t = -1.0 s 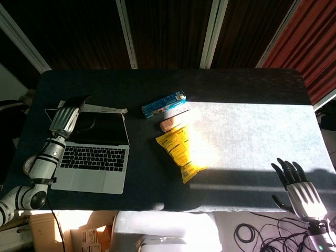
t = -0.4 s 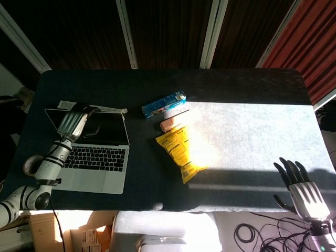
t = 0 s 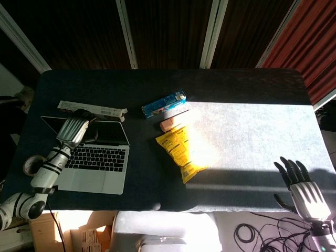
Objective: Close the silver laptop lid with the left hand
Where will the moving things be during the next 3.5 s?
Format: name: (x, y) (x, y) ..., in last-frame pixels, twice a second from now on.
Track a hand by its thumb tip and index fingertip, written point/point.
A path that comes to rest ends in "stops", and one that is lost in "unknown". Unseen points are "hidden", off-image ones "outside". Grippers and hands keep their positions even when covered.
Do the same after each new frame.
silver laptop: (88, 154) (86, 165) (82, 175) (82, 176) (83, 177) stops
left robot hand: (97, 130)/(98, 118) (92, 145)/(99, 133) (79, 159)/(85, 150) (81, 185)/(91, 173) (89, 201)/(102, 186) (91, 204)/(103, 187) (90, 201)/(96, 175) (69, 215)/(67, 178)
right robot hand: (275, 194)/(275, 162) (271, 195)/(270, 163) (270, 196)/(269, 164) (270, 196)/(269, 165) (271, 196)/(270, 165) (272, 196)/(271, 164) stops

